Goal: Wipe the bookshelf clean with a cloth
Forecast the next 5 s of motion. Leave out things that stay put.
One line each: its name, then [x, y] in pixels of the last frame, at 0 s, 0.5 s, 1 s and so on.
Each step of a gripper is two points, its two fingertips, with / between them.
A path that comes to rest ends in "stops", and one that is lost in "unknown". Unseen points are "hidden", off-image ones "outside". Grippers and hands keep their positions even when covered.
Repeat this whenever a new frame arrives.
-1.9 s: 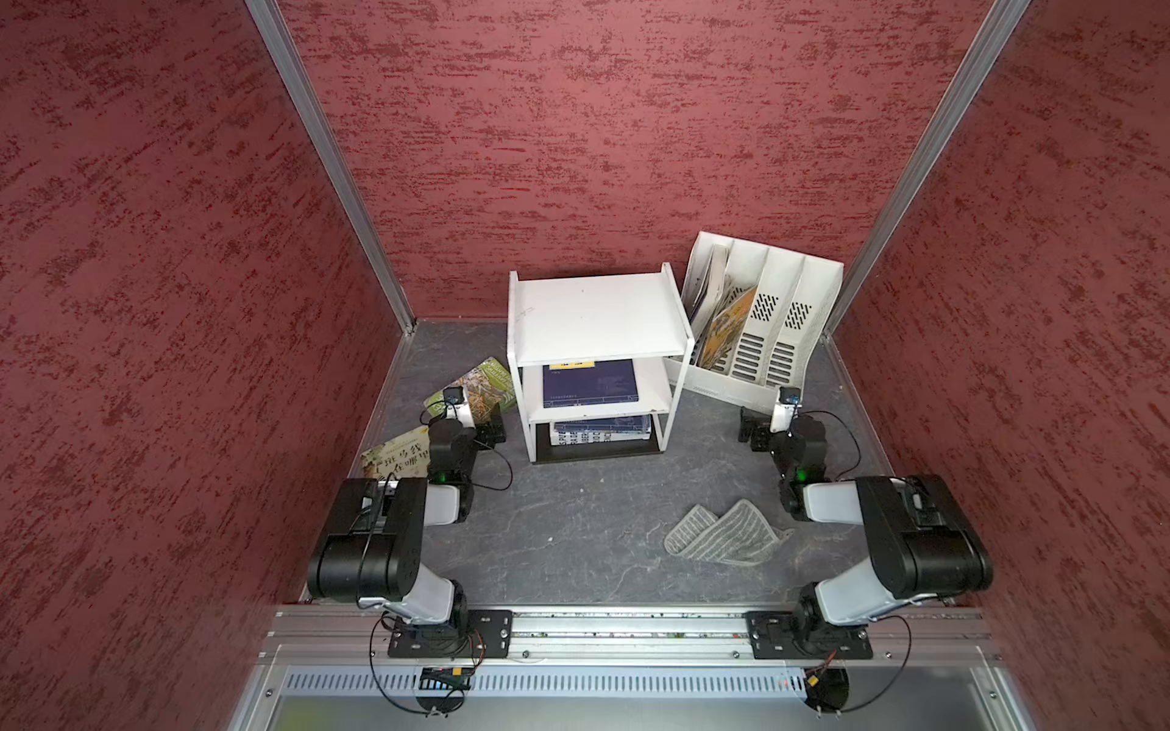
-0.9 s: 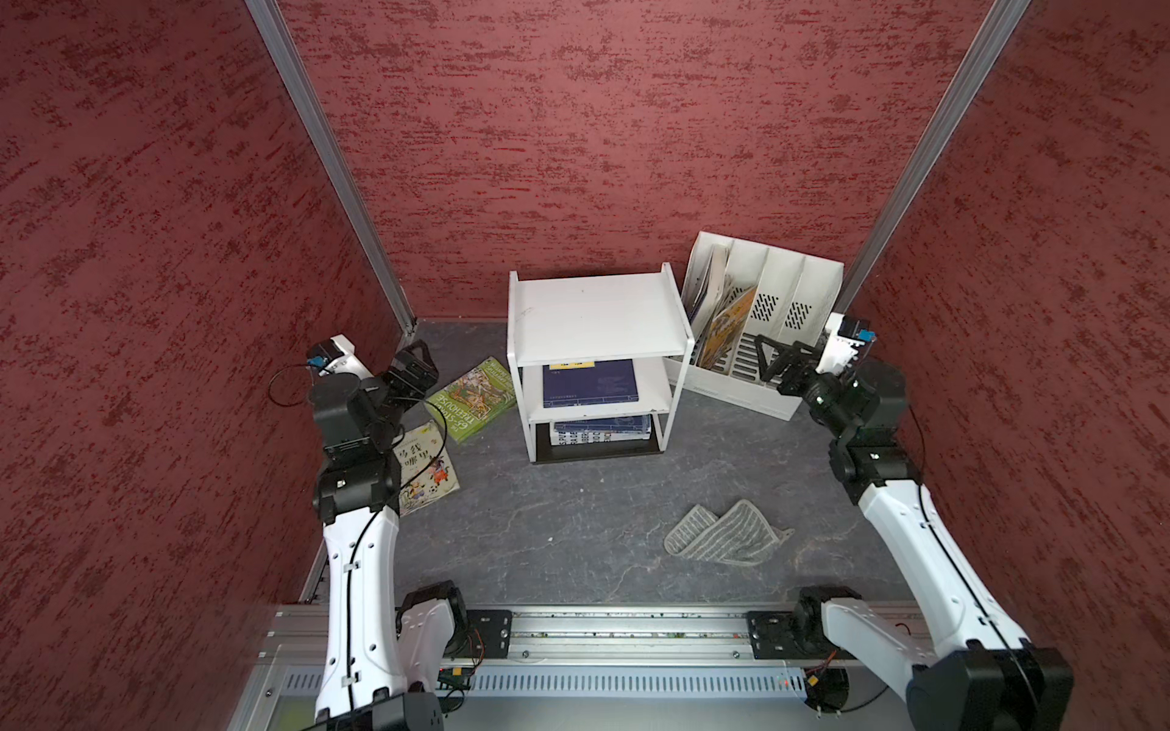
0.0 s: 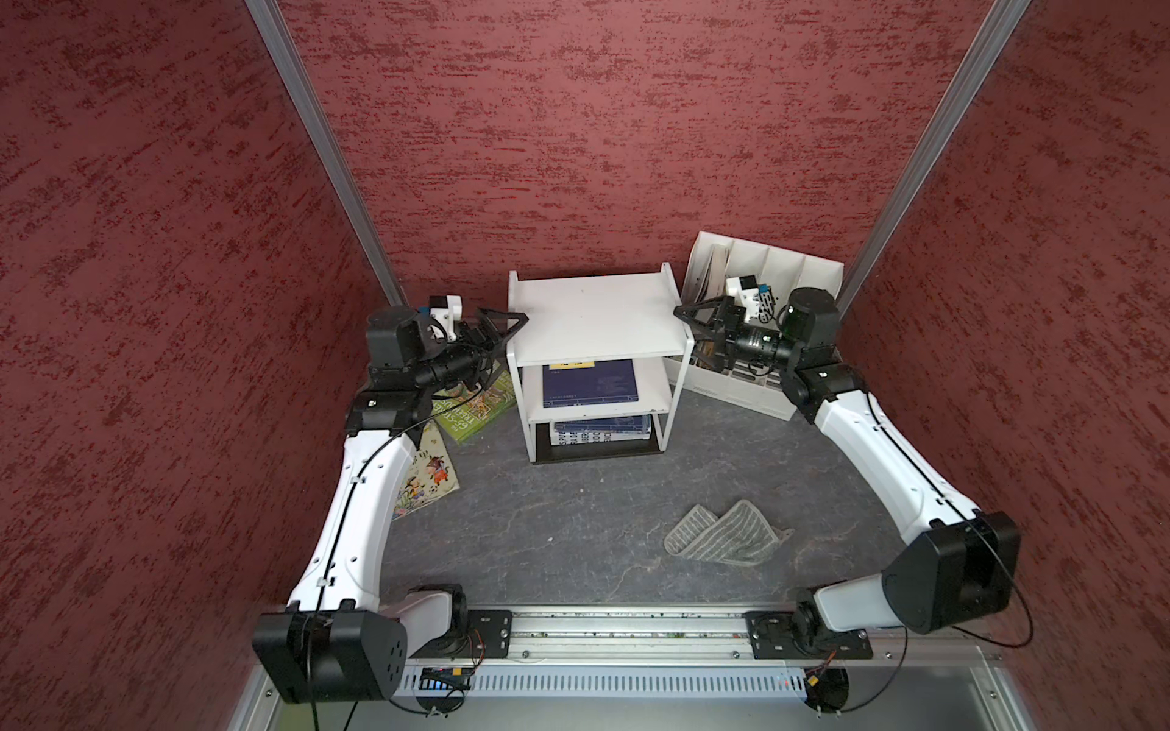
grey striped cloth: [726, 534] [726, 534] [726, 534] [726, 534] [726, 534] [720, 534] [715, 508] [721, 430] [711, 407] [704, 391] [710, 364]
robot's left gripper: [513, 352]/[525, 318] [529, 357]/[544, 326] [537, 358]/[553, 326] [494, 354]/[509, 320] [489, 308]/[523, 290] [531, 270]/[578, 267] [542, 267]/[591, 265] [511, 281]/[563, 278] [530, 310]/[563, 308] stops
robot's right gripper: [676, 310]/[680, 338] [668, 316]/[672, 344] [680, 337]/[684, 368] [745, 355]/[768, 386] [740, 481]/[782, 512] [713, 525]/[758, 542] [727, 525]/[730, 527] [721, 425]/[725, 428] [692, 395]/[695, 397] [679, 379]/[681, 381] [688, 349]/[690, 351]

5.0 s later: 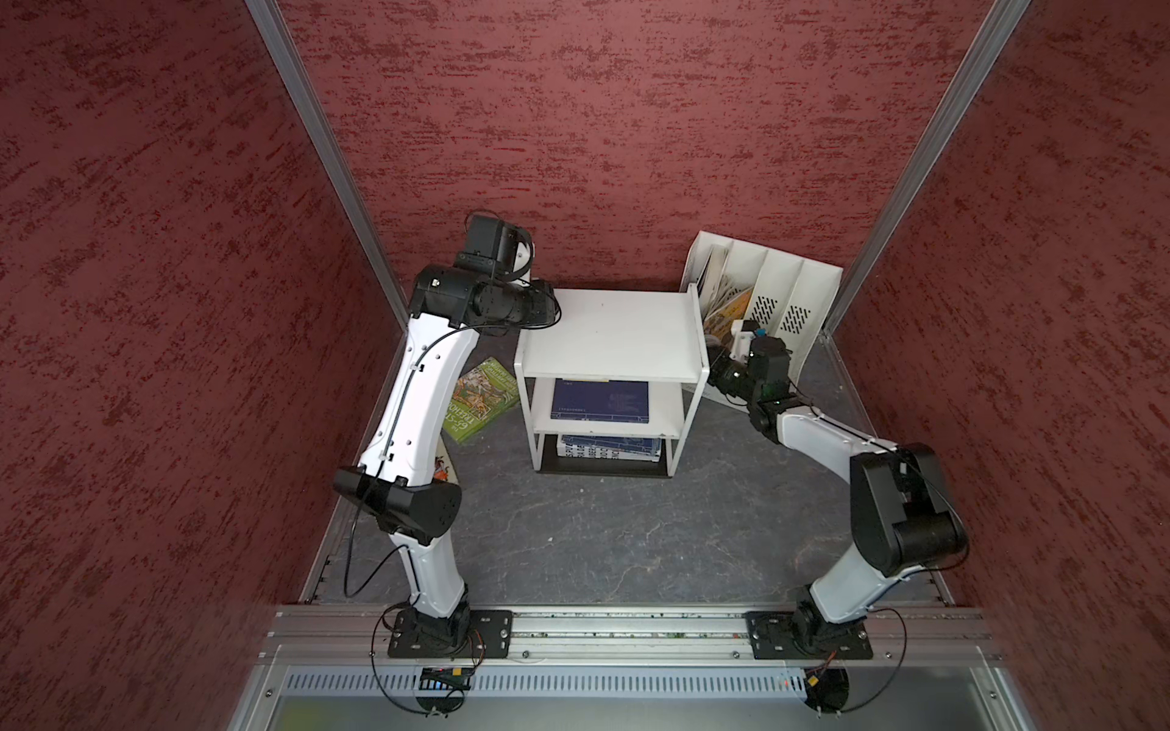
grey striped cloth: [709, 365] [717, 349] [725, 329] [734, 389] [701, 472] [687, 466] [697, 447] [705, 429] [716, 395] [724, 372] [731, 356]
robot's left gripper: [532, 310]/[558, 308] [532, 309]/[562, 306] [532, 309]/[562, 307] [532, 309]/[562, 307] [533, 310]/[560, 308] [532, 311]/[559, 309] [532, 311]/[559, 309] [533, 310]/[560, 309] [532, 310]/[560, 309] [532, 311]/[560, 309] [504, 316]/[546, 310]
robot's right gripper: [687, 351]/[688, 353] [692, 343]/[694, 345] [714, 310]/[716, 311] [746, 370]/[749, 372] [709, 487]/[712, 489] [683, 460]/[685, 463] [688, 428]/[689, 431] [703, 419]/[704, 422] [715, 383]/[716, 386] [727, 364]/[727, 367] [727, 351]/[730, 353]

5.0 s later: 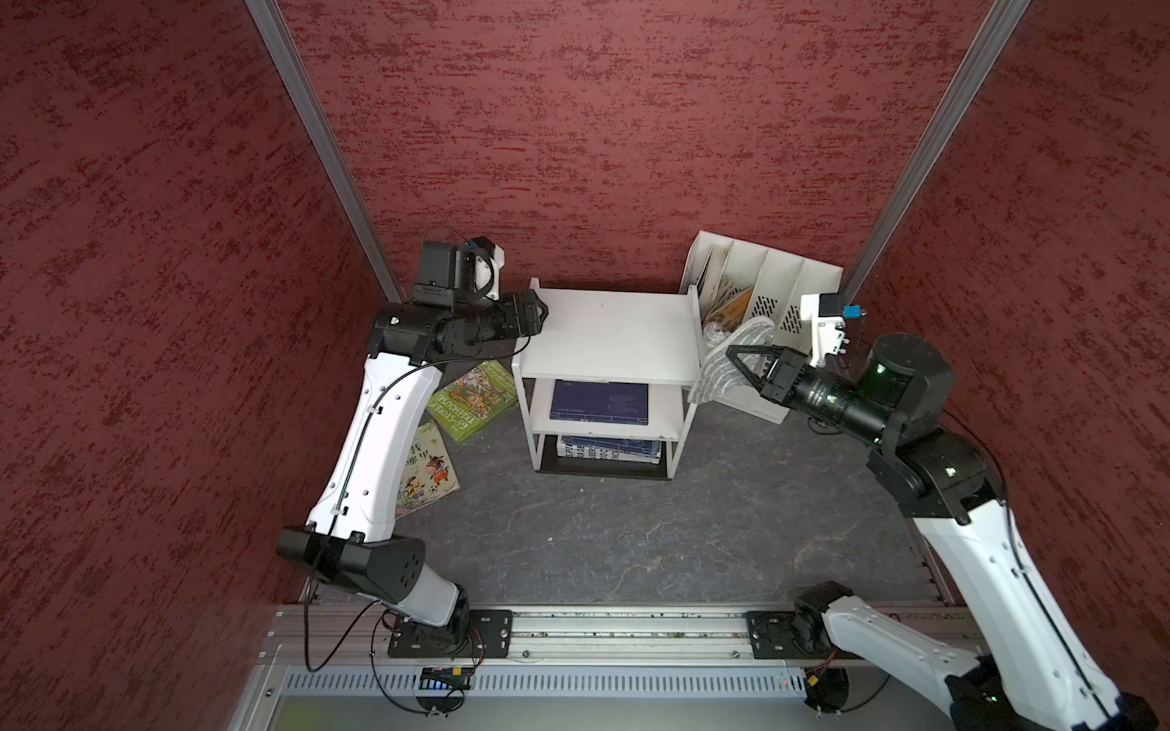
grey striped cloth: [731, 356] [684, 334] [653, 331] [643, 333] [615, 328] [498, 316] [478, 400] [491, 452] [511, 466] [514, 457] [511, 428]
robot's left gripper: [504, 316]/[546, 310] [543, 308]/[576, 330] [619, 318]/[630, 353] [641, 327]/[646, 347] [641, 331]/[641, 332] [505, 307]/[507, 307] [463, 404]/[465, 403] [494, 455]/[496, 454] [518, 470]/[519, 469] [526, 458]/[527, 457] [524, 420]/[525, 418]
robot's right gripper: [727, 351]/[730, 353] [690, 326]/[692, 326] [664, 320]/[664, 318] [653, 322]/[653, 321] [649, 323]/[651, 320] [671, 304]/[697, 304] [683, 316]/[726, 316] [696, 337]/[712, 342] [692, 339]/[704, 344] stops

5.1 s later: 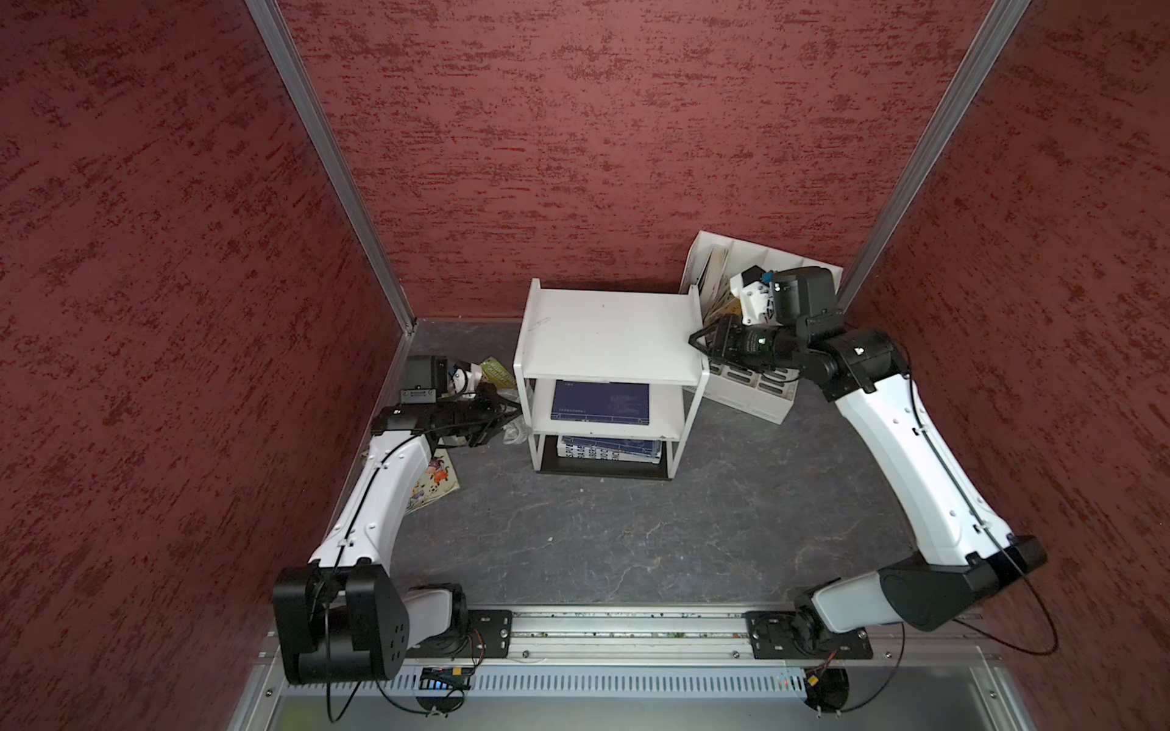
grey striped cloth: [510, 418] [502, 388] [494, 364] [480, 354] [490, 375] [512, 373] hidden hidden [519, 347] [520, 320] [526, 299]
robot's left gripper: [523, 411]/[524, 409] [514, 386]/[515, 384] [505, 364]/[506, 362] [476, 355]/[477, 353] [495, 372]/[496, 371] [533, 371]/[534, 370] [543, 386]/[544, 385] [539, 374]/[540, 373] [538, 352]/[539, 352] [535, 321]/[535, 321] [532, 299]/[533, 299]

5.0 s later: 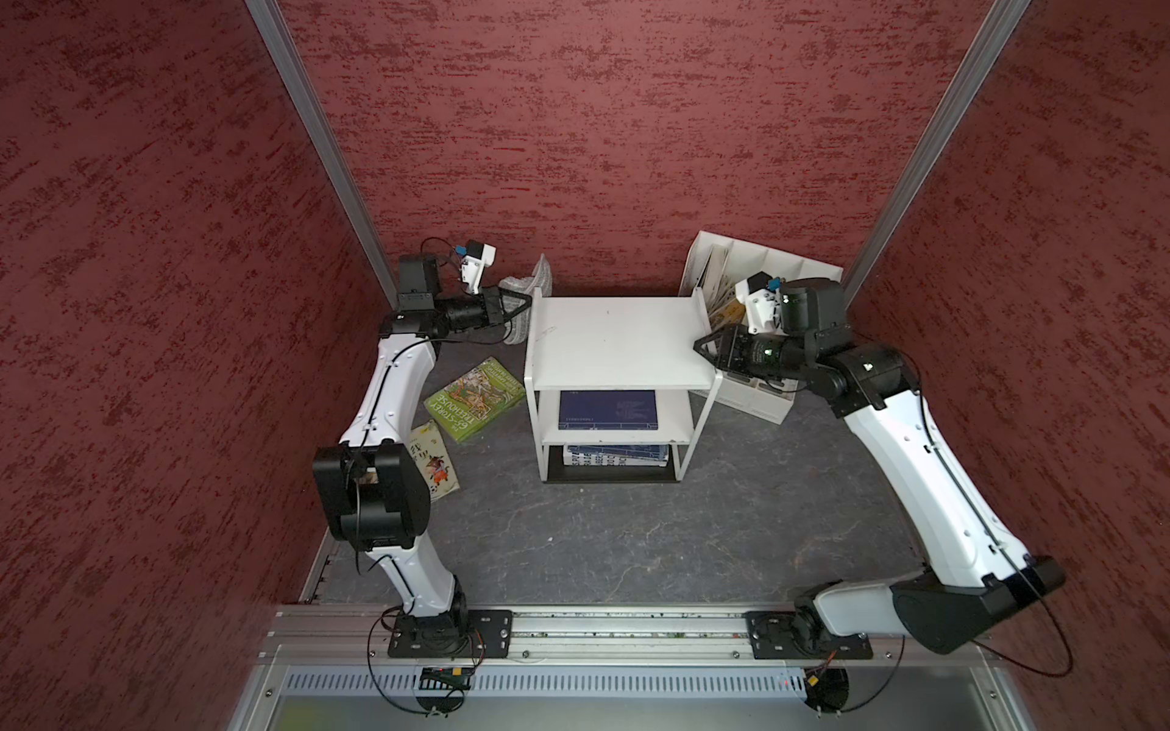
grey striped cloth: [526, 300] [526, 285] [530, 298] [527, 301] [532, 335] [550, 346] [593, 329] [628, 318] [646, 313] [608, 334] [571, 352]
robot's left gripper: [532, 301]/[533, 300] [530, 287]/[531, 287] [529, 300]/[530, 300] [533, 301]/[534, 302] [534, 344]/[535, 344] [537, 344]/[538, 344] [599, 331]/[600, 331] [636, 323]/[637, 323] [564, 307]/[576, 310] [504, 350]/[514, 343] [525, 380]/[535, 370]
robot's right gripper: [696, 345]/[708, 349] [697, 345]/[709, 349] [697, 345]/[709, 349] [698, 346]/[709, 349] [698, 346]/[710, 350] [707, 334]/[739, 341] [677, 315]/[697, 317] [639, 313]/[641, 314] [654, 306]/[655, 306] [618, 348]/[622, 347] [580, 353]/[583, 352]

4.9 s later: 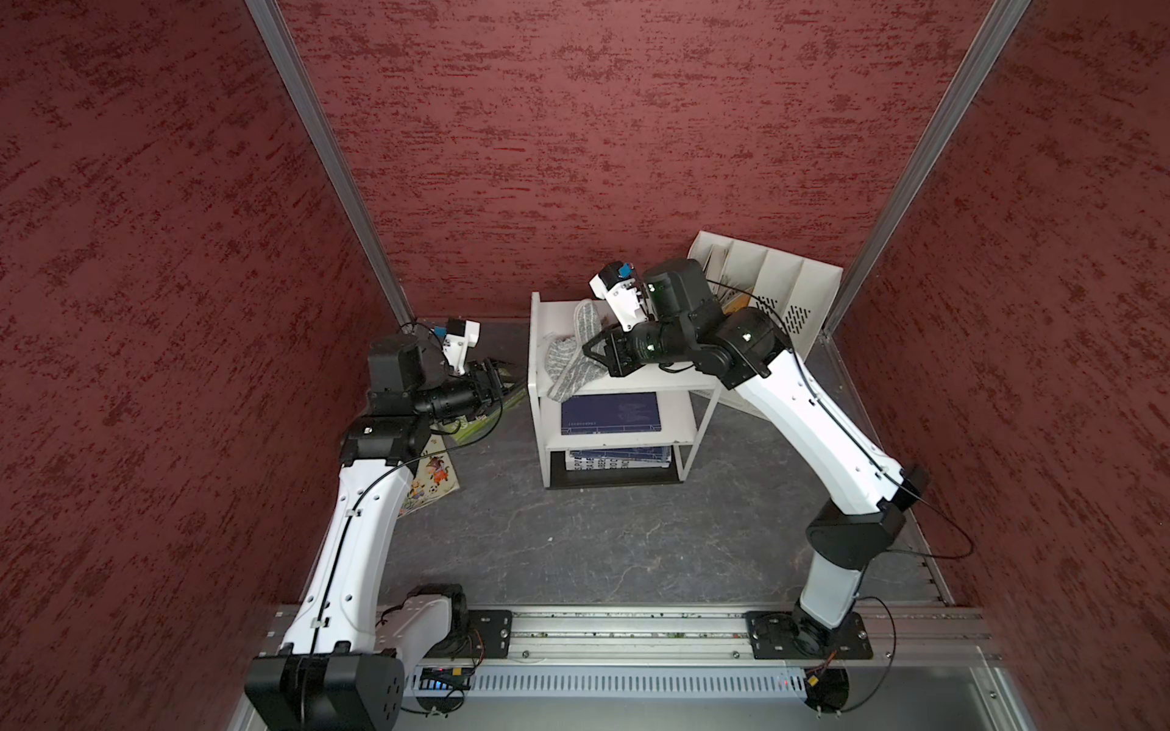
grey striped cloth: [574, 353] [561, 347] [558, 321] [559, 308] [558, 337] [558, 324] [603, 302] [640, 304] [574, 344] [650, 347] [621, 366]
robot's right gripper: [585, 350]/[589, 348] [569, 348]/[573, 346] [567, 323]/[571, 322] [569, 306]/[572, 305] [566, 344]/[570, 343] [564, 329]/[568, 328] [608, 301]/[613, 300] [680, 305]/[685, 303] [588, 342]/[592, 340] [677, 342]/[682, 340] [679, 361]/[683, 358]

